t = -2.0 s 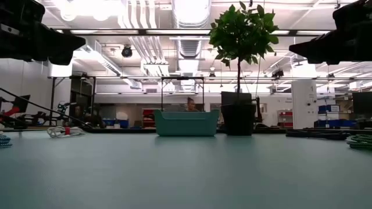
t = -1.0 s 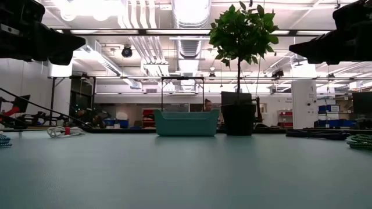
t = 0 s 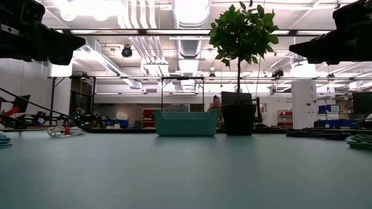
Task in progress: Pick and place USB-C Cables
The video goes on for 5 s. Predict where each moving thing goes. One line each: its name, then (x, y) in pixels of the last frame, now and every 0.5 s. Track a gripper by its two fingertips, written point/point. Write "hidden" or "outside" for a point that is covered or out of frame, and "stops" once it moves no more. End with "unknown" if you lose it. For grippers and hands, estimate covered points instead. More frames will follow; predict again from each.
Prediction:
robot's left gripper: (81, 43)/(81, 43) (81, 43)/(81, 43) (81, 42)/(81, 42) (80, 41)/(80, 41) (81, 30)/(81, 30) (78, 7)/(78, 7) (76, 2)/(76, 2) (76, 1)/(76, 1) (79, 4)/(79, 4) (79, 5)/(79, 5) (82, 10)/(82, 10)
robot's right gripper: (287, 59)/(287, 59) (287, 59)/(287, 59) (288, 57)/(288, 57) (288, 58)/(288, 58) (282, 42)/(282, 42) (274, 40)/(274, 41) (261, 40)/(261, 40) (283, 91)/(283, 91) (301, 112)/(301, 112) (300, 114)/(301, 114) (301, 123)/(312, 121)

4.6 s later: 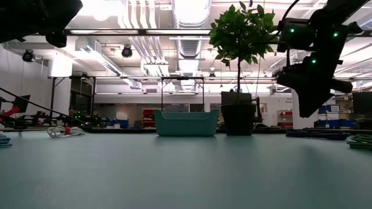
dark purple bundled cable: (317, 135) (317, 135) (317, 135) (316, 135) (315, 135) (314, 135) (314, 133) (306, 123) (287, 110) (266, 88) (245, 57)
robot's left gripper: (79, 4)/(79, 4) (82, 10)/(82, 10) (82, 10)/(82, 10) (82, 9)/(82, 9) (82, 9)/(82, 9) (82, 10)/(82, 10) (82, 10)/(82, 10) (82, 9)/(82, 9) (82, 9)/(82, 9) (79, 3)/(79, 3) outside
robot's right gripper: (300, 115)/(303, 115) (303, 126)/(315, 124) (301, 136)/(313, 132) (298, 135)/(310, 132) (293, 135)/(305, 133) (296, 136)/(299, 135) (298, 134)/(299, 134) (290, 120)/(291, 120) (268, 105)/(268, 105) (247, 79)/(248, 79) (229, 45)/(229, 45)

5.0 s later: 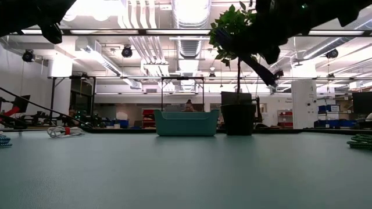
dark purple bundled cable: (245, 57) (202, 33) (177, 13) (169, 16) (160, 17) (160, 29) (172, 51) (178, 71) (182, 86) (187, 94) (188, 98)
robot's right gripper: (229, 45)/(229, 45) (190, 21)/(190, 22) (162, 4)/(163, 4) (159, 15)/(159, 15) (148, 10)/(148, 10) (150, 26)/(150, 26) (163, 51)/(163, 51) (169, 70)/(169, 70) (173, 86)/(173, 86) (179, 94)/(179, 94) (179, 95)/(180, 95)

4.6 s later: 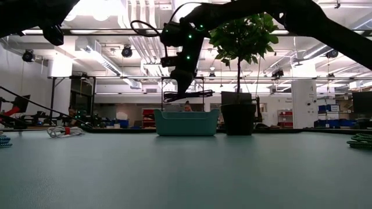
dark purple bundled cable: (188, 95) (187, 98) (187, 102) (187, 106) (186, 107) (185, 113) (185, 115) (186, 118) stops
robot's right gripper: (179, 95)/(179, 95) (179, 95)/(179, 95) (178, 101)/(178, 101) (178, 107)/(178, 107) (176, 106)/(176, 106) (177, 115)/(177, 115) (176, 115)/(177, 115) (178, 118)/(178, 118) stops

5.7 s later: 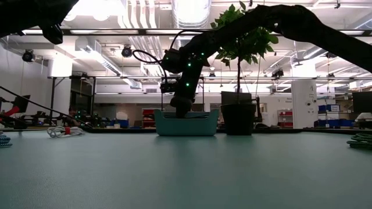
robot's left gripper: outside outside outside outside outside (83, 7)/(83, 7) (93, 22)/(93, 22) (104, 66)/(104, 66) (108, 76)/(108, 76) (119, 64)/(119, 64) (94, 97)/(94, 97)
robot's right gripper: (177, 119)/(177, 119) (177, 120)/(178, 120) (178, 120)/(178, 120) (178, 120)/(178, 120) (178, 120)/(179, 118) (165, 97)/(166, 96) (175, 71)/(175, 70) (187, 59)/(186, 59) (190, 49)/(189, 50) (215, 25)/(214, 26) (226, 19)/(225, 20)

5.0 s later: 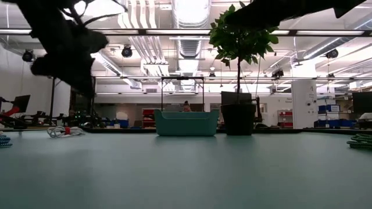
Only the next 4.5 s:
white cable with red strap: (66, 132) (66, 132) (66, 132) (66, 132) (66, 132) (66, 132) (69, 130) (91, 112) (114, 94) (137, 77)
robot's left gripper: (94, 97)/(94, 97) (71, 110)/(71, 110) (69, 113)/(69, 113) (72, 117)/(79, 119) (71, 124)/(80, 127) (68, 132)/(75, 136) (73, 131)/(74, 131) (83, 123)/(84, 123) (108, 102)/(109, 102) (141, 73)/(141, 72)
robot's right gripper: (226, 19)/(225, 20) (226, 19)/(225, 19) (226, 17)/(225, 18) (227, 19)/(226, 19) (227, 20)/(226, 20) (227, 23)/(227, 23) (231, 20)/(230, 21) (241, 22)/(240, 23) (247, 19)/(245, 20) (253, 12)/(252, 13)

